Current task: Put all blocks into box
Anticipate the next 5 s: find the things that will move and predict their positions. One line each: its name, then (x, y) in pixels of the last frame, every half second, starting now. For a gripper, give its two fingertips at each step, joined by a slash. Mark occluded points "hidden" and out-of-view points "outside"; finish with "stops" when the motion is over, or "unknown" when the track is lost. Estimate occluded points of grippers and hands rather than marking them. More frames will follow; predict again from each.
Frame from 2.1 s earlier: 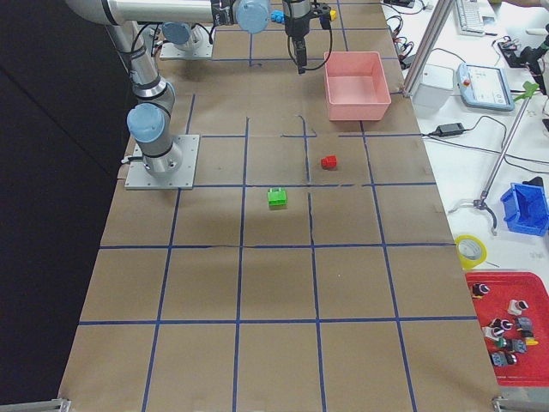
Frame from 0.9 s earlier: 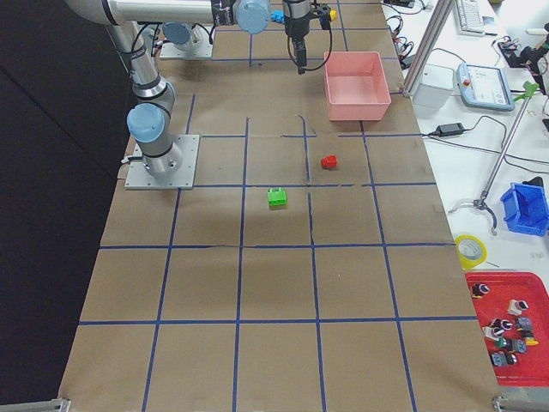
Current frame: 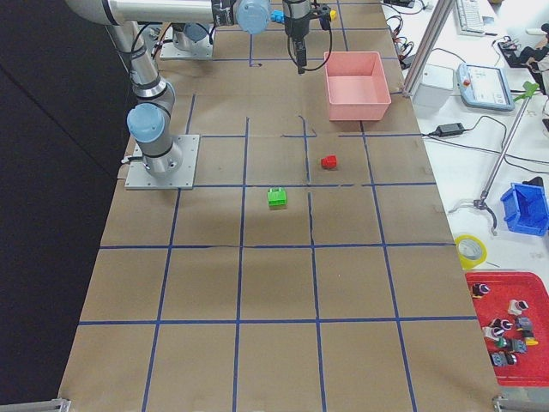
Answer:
robot's left gripper: outside outside outside outside (286, 1)/(276, 9) (290, 10)/(281, 18) (290, 16)/(281, 23) (288, 18)/(280, 26) (286, 19)/(278, 26) (285, 21)/(280, 26) (289, 12)/(284, 17)
robot's right gripper: (298, 57)/(302, 74) (302, 69)/(305, 87) (297, 116)/(302, 139) (289, 152)/(293, 174) (288, 173)/(291, 194) (285, 180)/(288, 201) (281, 183)/(284, 203) (278, 185)/(281, 205) (275, 187)/(278, 207) (273, 192)/(275, 207) (275, 192)/(277, 205)

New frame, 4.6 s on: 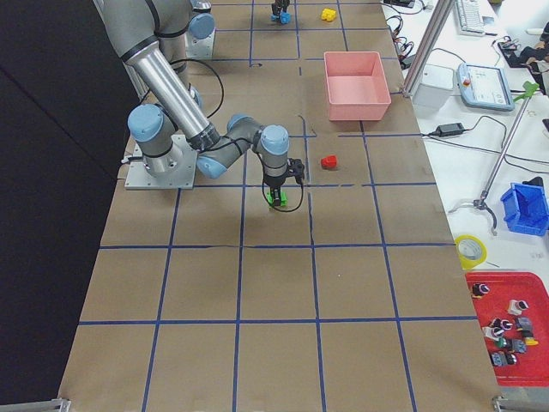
green block: (277, 198) (286, 190) (310, 159) (342, 110) (362, 70) (360, 73) (355, 86) (350, 99) stops
blue block: (281, 17) hidden hidden hidden hidden hidden hidden hidden (346, 82) hidden hidden
robot's left gripper: (285, 21)/(280, 26) (290, 9)/(285, 15) outside outside outside (357, 16)/(361, 22) (357, 43)/(361, 49) (356, 49)/(360, 55) (355, 37)/(362, 45) outside/(362, 6) outside
robot's right gripper: (273, 193)/(275, 207) (277, 191)/(279, 204) (304, 157)/(308, 171) (339, 105)/(343, 118) (359, 65)/(362, 77) (355, 58)/(356, 69) (357, 59)/(358, 73) (365, 68)/(368, 85) (369, 91)/(374, 109) (349, 118)/(355, 136) (335, 139)/(339, 157)

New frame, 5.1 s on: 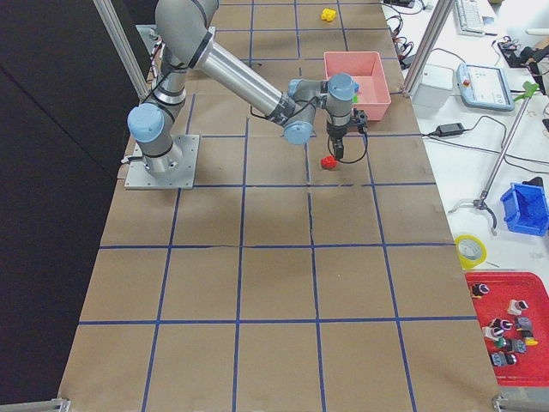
red block: (329, 162) (329, 162) (329, 162) (335, 142) (347, 106) (358, 71) (363, 51) (354, 75) (360, 78) stops
robot's left gripper: outside outside outside (335, 3)/(327, 10) (332, 15)/(325, 23) (330, 19)/(323, 26) (330, 19)/(324, 25) (334, 11)/(329, 17) outside outside (358, 10)/(360, 15)
robot's right gripper: (334, 142)/(337, 160) (330, 150)/(332, 168) (328, 158)/(330, 168) (331, 155)/(333, 162) (344, 120)/(347, 127) (359, 70)/(361, 77) (365, 51)/(368, 58) (363, 46)/(369, 61) (363, 47)/(370, 64) (362, 46)/(370, 64) (331, 36)/(338, 55)

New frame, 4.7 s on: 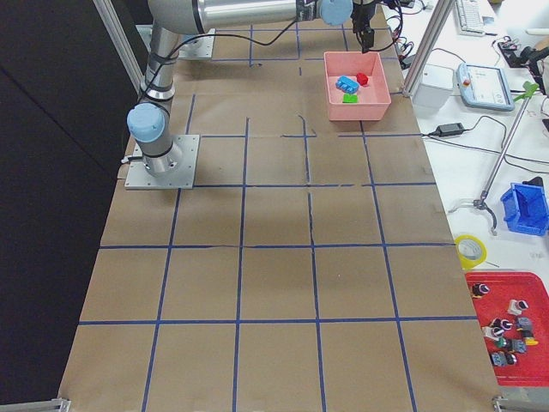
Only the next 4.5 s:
yellow block: hidden hidden (359, 54) (355, 60) (352, 67) (348, 74) stops
robot's left gripper: outside/(355, 1) (358, 25)/(362, 31) (358, 55)/(362, 61) (356, 60)/(362, 68) (351, 33)/(359, 42) outside/(331, 6) outside outside stops
robot's right gripper: (355, 36)/(363, 54) (309, 47)/(315, 65) (292, 61)/(296, 77) (296, 57)/(298, 73) (296, 56)/(298, 72) (290, 53)/(292, 69) stops

